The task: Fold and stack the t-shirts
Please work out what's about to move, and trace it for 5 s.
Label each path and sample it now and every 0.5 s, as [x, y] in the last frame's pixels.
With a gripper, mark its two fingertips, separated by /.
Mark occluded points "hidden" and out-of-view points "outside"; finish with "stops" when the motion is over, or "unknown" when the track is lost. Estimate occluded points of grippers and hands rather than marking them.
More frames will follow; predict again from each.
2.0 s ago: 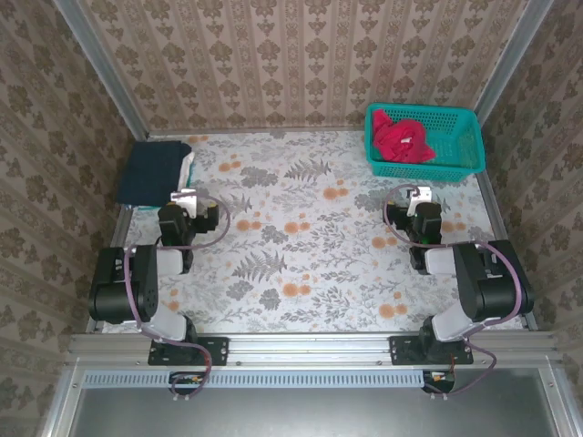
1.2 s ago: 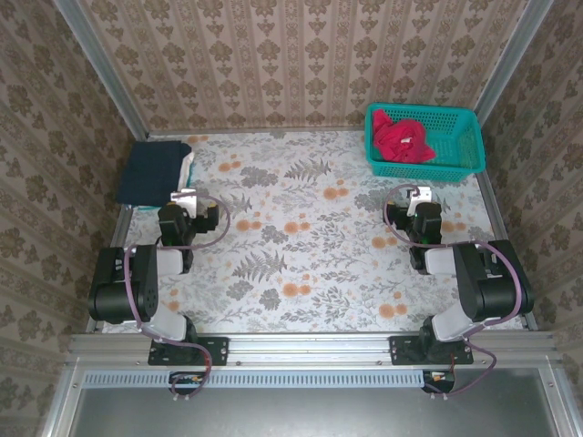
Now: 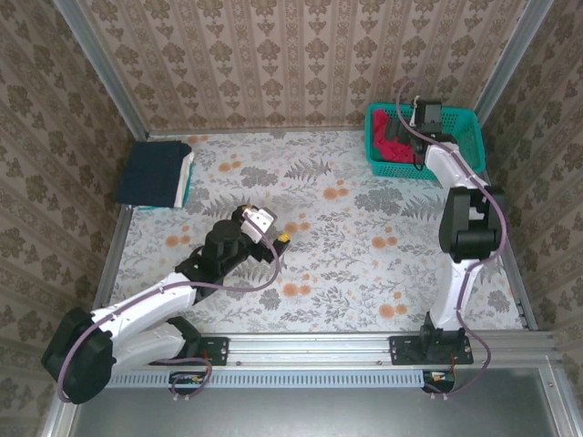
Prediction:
red t-shirt: [401, 139] [400, 139] [399, 133] [385, 142] [349, 175] [313, 208] [315, 206] [316, 205] [311, 207] [289, 215] [276, 225]
robot's left gripper: [258, 211]/[285, 233] [255, 212]/[283, 233] [255, 212]/[283, 233] [253, 210]/[281, 230] [238, 211]/[269, 227] [219, 223]/[251, 230] [239, 239]/[265, 225] [272, 240]/[290, 223] [260, 229]/[261, 229] [206, 249]/[207, 249] [183, 255]/[183, 255]
robot's right gripper: [394, 128]/[424, 133] [398, 138]/[406, 139] [407, 114]/[408, 114] [396, 57]/[397, 57] [309, 80]/[310, 79] [277, 148]/[302, 132] [351, 146]/[379, 146] [356, 142]/[384, 144] [361, 141]/[388, 145] [331, 145]/[356, 147] [331, 150]/[356, 153]

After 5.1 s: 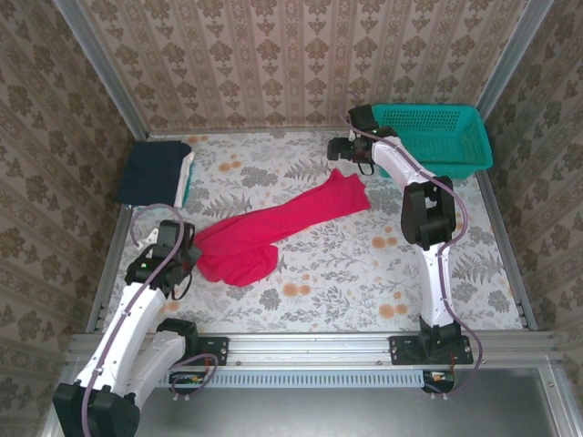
red t-shirt: [273, 227] [273, 227] [273, 227] [272, 228] [270, 231] [281, 226] [300, 208] [298, 206] [293, 219] stops
robot's left gripper: [185, 255]/[185, 255] [189, 253]/[189, 252] [180, 270]/[194, 254] [196, 296]/[218, 274] [211, 280]/[212, 279] [197, 261]/[197, 261] [180, 221]/[180, 221] [172, 210]/[172, 210] [199, 226]/[199, 226] [194, 204]/[211, 195] [198, 233]/[214, 224]
robot's right gripper: [335, 153]/[360, 156] [346, 151]/[372, 153] [327, 180]/[357, 178] [331, 208]/[354, 208] [346, 204]/[346, 204] [366, 179]/[366, 179] [413, 141]/[413, 141] [420, 143]/[420, 143] [385, 167]/[385, 167] [357, 149]/[374, 150] [363, 167]/[386, 169]

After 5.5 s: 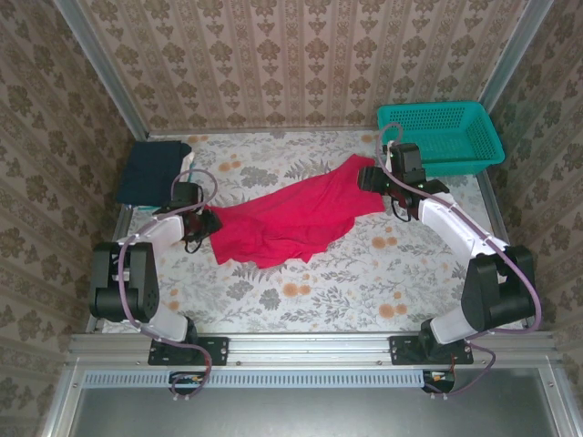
red t-shirt: [296, 213] [296, 213] [293, 214] [291, 215] [293, 207] [298, 186] [297, 171] [288, 165] [273, 150] [262, 156] [285, 208]
robot's left gripper: [207, 231]/[216, 225] [210, 222]/[211, 222] [204, 219]/[204, 219] [204, 222]/[205, 222] [201, 220]/[201, 220] [175, 181]/[175, 181] [134, 140]/[134, 140] [148, 130]/[149, 130] [149, 100]/[149, 100] [176, 177]/[176, 177] [188, 260]/[210, 237]
robot's right gripper: [364, 176]/[388, 179] [365, 175]/[388, 179] [371, 202]/[389, 207] [368, 206]/[378, 211] [374, 204]/[374, 204] [406, 143]/[406, 143] [468, 108]/[468, 108] [448, 102]/[448, 102] [402, 72]/[402, 72] [407, 149]/[407, 149] [384, 195]/[412, 200]

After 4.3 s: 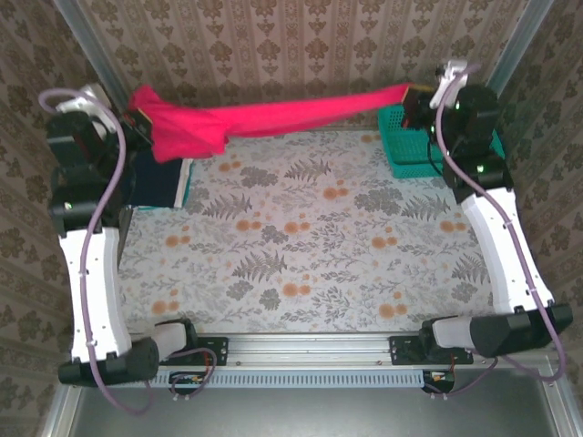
red t-shirt: [246, 121] [285, 208] [285, 208] [285, 208] [286, 209] [287, 210] [288, 212] [288, 212] [288, 212] [288, 209] [287, 202]
robot's left gripper: [143, 114]/[143, 114] [192, 259]/[210, 240] [204, 262]/[226, 241] [220, 294]/[234, 279] [241, 298]/[241, 298] [257, 298]/[257, 298] [268, 296]/[286, 284] [223, 251]/[246, 232] [223, 225]/[244, 210] [221, 204]/[241, 190] [213, 205]/[240, 192]
robot's right gripper: [411, 88]/[411, 88] [388, 197]/[414, 202] [343, 209]/[370, 207] [328, 217]/[352, 214] [330, 209]/[354, 207] [327, 211]/[350, 210] [326, 212]/[349, 210] [330, 202]/[353, 202] [341, 205]/[364, 207] stops

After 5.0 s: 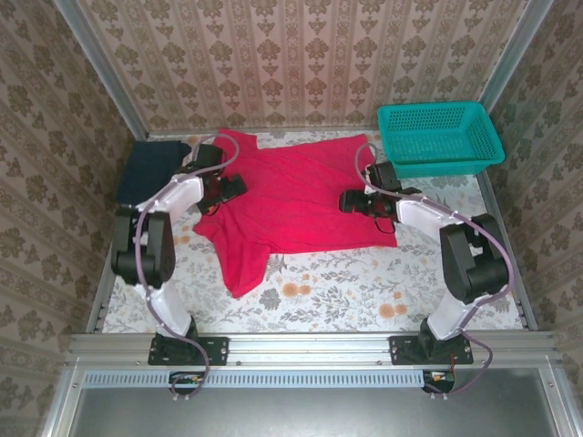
robot's left gripper: [214, 206]/[240, 192] [208, 238]/[237, 227] [192, 264]/[213, 252] [180, 290]/[198, 270] [202, 262]/[216, 249] [209, 260]/[219, 251] [210, 260]/[214, 257] [212, 264]/[212, 264] [210, 277]/[215, 270] [210, 273]/[216, 264] [213, 270]/[218, 263]
robot's right gripper: [343, 204]/[368, 206] [344, 205]/[369, 207] [347, 203]/[372, 206] [348, 206]/[373, 208] [349, 208]/[375, 211] [350, 209]/[376, 212] [352, 210]/[377, 213] [357, 210]/[383, 215] [372, 222]/[398, 229] stops

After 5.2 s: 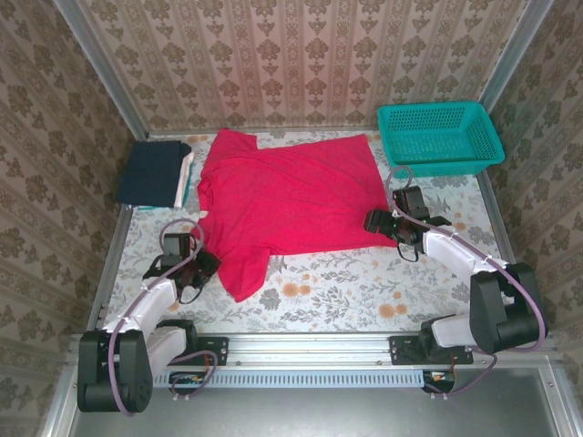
robot's left gripper: [215, 266]/[217, 263] [215, 270]/[216, 270] [214, 270]/[214, 270] [214, 271]/[214, 271] [213, 272]/[213, 272] [213, 272]/[213, 271] [213, 272]/[213, 271] [213, 271]/[213, 271] [212, 282]/[212, 282] [208, 264]/[208, 264] [205, 232]/[205, 232]
robot's right gripper: [370, 222]/[395, 230] [384, 230]/[401, 239] [386, 240]/[397, 247] [392, 243]/[393, 243] [391, 242]/[403, 249] [390, 245]/[398, 249] [390, 242]/[396, 246] [392, 241]/[392, 241] [409, 255]/[409, 255] [416, 239]/[416, 239] [411, 219]/[411, 219]

